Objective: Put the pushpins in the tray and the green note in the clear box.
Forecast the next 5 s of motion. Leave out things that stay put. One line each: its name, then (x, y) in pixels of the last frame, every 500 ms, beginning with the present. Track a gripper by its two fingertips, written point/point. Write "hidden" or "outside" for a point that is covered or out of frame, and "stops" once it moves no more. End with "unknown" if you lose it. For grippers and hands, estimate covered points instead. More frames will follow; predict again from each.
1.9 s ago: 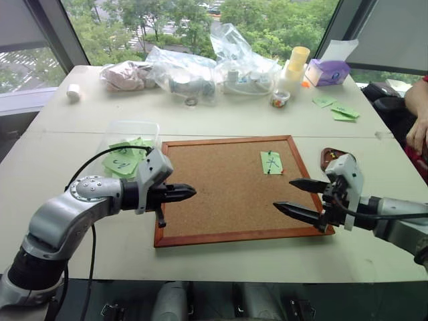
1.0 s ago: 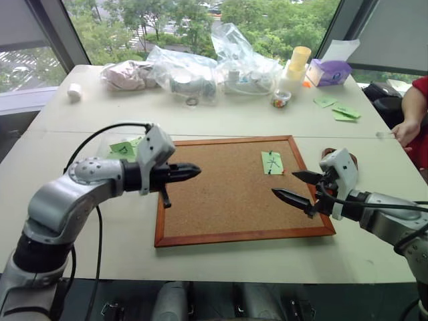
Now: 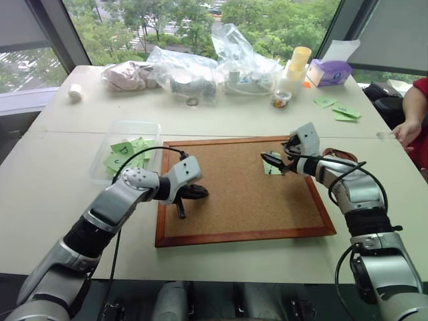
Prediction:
teal pushpin: (270, 152) (270, 152) (280, 136) (326, 133) (337, 141) (337, 151) (337, 160) stops
right gripper: (261, 154)/(282, 144) (266, 152)/(273, 148) (278, 135)/(281, 133) (324, 132)/(327, 130) (334, 134)/(342, 135) (332, 137)/(348, 141) (331, 139)/(354, 147) (313, 152)/(336, 154) (290, 163)/(312, 160) (267, 174)/(288, 165) (274, 169)/(283, 165)

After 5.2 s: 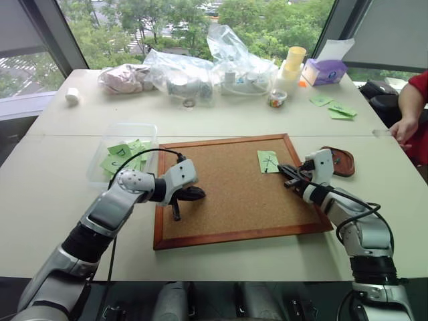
red pushpin: (280, 169) (282, 168) (282, 169) (282, 170) (284, 168) (305, 159) (338, 161) (338, 169) stops
right gripper: (278, 167)/(281, 165) (276, 166)/(284, 163) (272, 169)/(286, 164) (271, 171)/(285, 165) (282, 166)/(285, 165) (304, 157)/(307, 156) (334, 158)/(341, 156) (326, 153)/(348, 156) (302, 161)/(319, 161) (278, 168)/(290, 166) (260, 173)/(267, 170)

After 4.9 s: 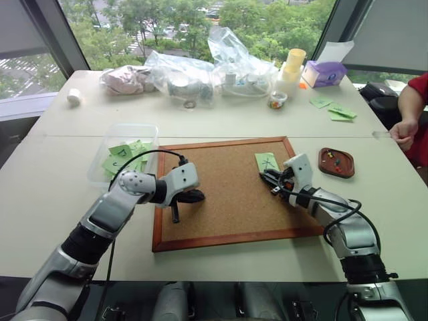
green paper note: (267, 164) (267, 164) (272, 150) (270, 144) (268, 137) (260, 136) (249, 150) (260, 165) (259, 165) hidden hidden
black pushpin: (265, 172) (264, 172) (270, 156) (268, 151) (266, 145) (282, 134) (321, 126) (341, 157) (336, 163) stops
left gripper: (205, 198)/(203, 195) (204, 198)/(203, 195) (216, 195)/(212, 185) (244, 158)/(237, 148) (270, 136)/(266, 133) (271, 136)/(268, 134) (259, 149)/(257, 147) (269, 166)/(267, 164) (256, 166)/(254, 164) (196, 161)/(197, 160) (136, 155)/(140, 155)
right gripper: (259, 174)/(267, 170) (262, 171)/(265, 169) (268, 156)/(271, 154) (266, 150)/(269, 148) (264, 145)/(266, 142) (280, 134)/(282, 131) (319, 125)/(323, 122) (336, 156)/(343, 153) (316, 160)/(334, 154) (282, 175)/(296, 160) (247, 190)/(257, 165)

